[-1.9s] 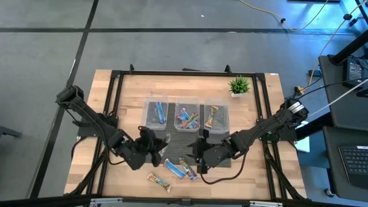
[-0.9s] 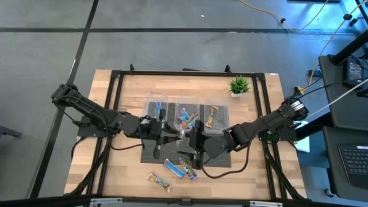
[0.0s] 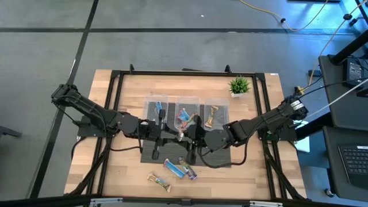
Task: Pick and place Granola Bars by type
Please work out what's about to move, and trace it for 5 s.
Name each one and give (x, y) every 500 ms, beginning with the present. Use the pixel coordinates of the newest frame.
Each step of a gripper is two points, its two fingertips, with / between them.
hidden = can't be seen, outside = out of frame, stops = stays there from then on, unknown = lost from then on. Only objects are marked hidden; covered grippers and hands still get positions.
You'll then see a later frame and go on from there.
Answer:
gold and white granola bar: (181, 135) hidden hidden (217, 119) (218, 120) (219, 120) hidden hidden hidden (217, 118) (217, 118)
gold and white granola bar: (159, 182) (159, 182) (159, 182) (159, 182) (159, 182) (159, 182) hidden hidden hidden (183, 158) (190, 148)
robot's left gripper: (182, 135)/(182, 138) (171, 125)/(169, 136) (167, 126)/(166, 135) (173, 133)/(172, 142) (176, 142)/(175, 150) (168, 170)/(165, 178) (164, 177)/(161, 184) (161, 179)/(159, 186) (160, 181)/(159, 184) (175, 164)/(174, 167) (197, 143)/(198, 146)
robot's right gripper: (174, 141)/(175, 135) (182, 135)/(184, 132) (213, 118)/(216, 116) (216, 119)/(219, 118) (213, 120)/(218, 116) (213, 120)/(219, 115) (212, 125)/(218, 119) (212, 127)/(218, 121) (208, 127)/(213, 119) (202, 152)/(202, 141) (199, 154)/(199, 142)

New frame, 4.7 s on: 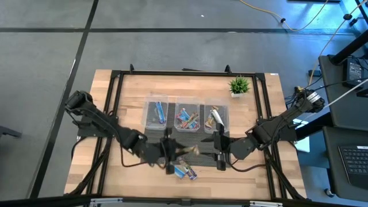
gold and white granola bar: (188, 150) (193, 146) (197, 142) (199, 140) (199, 140) (208, 127) (215, 117) (215, 117) stops
robot's left gripper: (188, 148)/(188, 152) (200, 141)/(200, 145) (201, 139)/(200, 143) (201, 138)/(201, 142) (201, 138)/(200, 143) (190, 133)/(190, 144) (181, 144)/(179, 154) (179, 158)/(177, 167) (180, 161)/(178, 170) (176, 165)/(173, 173) (174, 167)/(171, 174)
robot's right gripper: (201, 153)/(202, 142) (196, 153)/(196, 141) (193, 148)/(192, 137) (192, 146)/(192, 140) (193, 146)/(192, 140) (196, 138)/(197, 134) (215, 121)/(218, 119) (219, 122)/(222, 121) (219, 124)/(222, 123) (217, 126)/(222, 124) (216, 126)/(220, 123)

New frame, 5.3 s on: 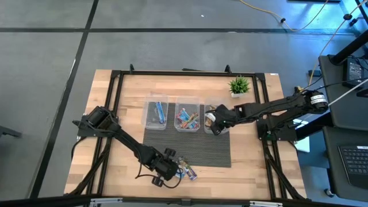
light blue granola bar: (175, 169) (175, 154) (189, 117) (190, 114) (189, 114) (187, 113) stops
robot's left gripper: (172, 168)/(171, 172) (173, 157)/(172, 160) (186, 118)/(187, 120) (187, 117)/(189, 118) (187, 117)/(189, 119) (190, 116)/(192, 121) (190, 154)/(187, 160) (192, 161)/(188, 170) (195, 165)/(192, 175) (193, 168)/(188, 176) (192, 168)/(187, 175)
robot's right gripper: (214, 126)/(218, 123) (204, 121)/(207, 116) (204, 127)/(207, 122) (211, 133)/(214, 128) stops

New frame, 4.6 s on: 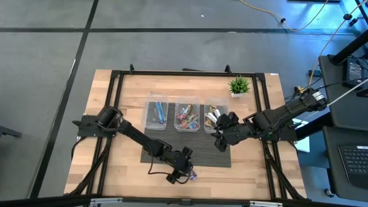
purple-ended granola bar: (187, 168) (186, 160) (184, 151) (182, 142) hidden hidden hidden hidden (151, 112) stops
robot's left gripper: (193, 168)/(188, 176) (192, 168)/(187, 175) (190, 169)/(188, 174) (181, 145)/(180, 149) (161, 106)/(164, 109) (153, 106)/(156, 108) (156, 107)/(160, 108) (162, 113)/(164, 116) (166, 129)/(166, 133) (151, 123)/(150, 127) (146, 116)/(145, 120)
robot's right gripper: (212, 134)/(215, 129) (212, 134)/(215, 129) (212, 134)/(215, 129) (211, 132)/(214, 127) (211, 129)/(214, 124) (210, 127)/(214, 122) (210, 127)/(214, 122) (216, 135)/(219, 129) (200, 145)/(201, 139) (216, 140)/(214, 134) (228, 133)/(226, 128)

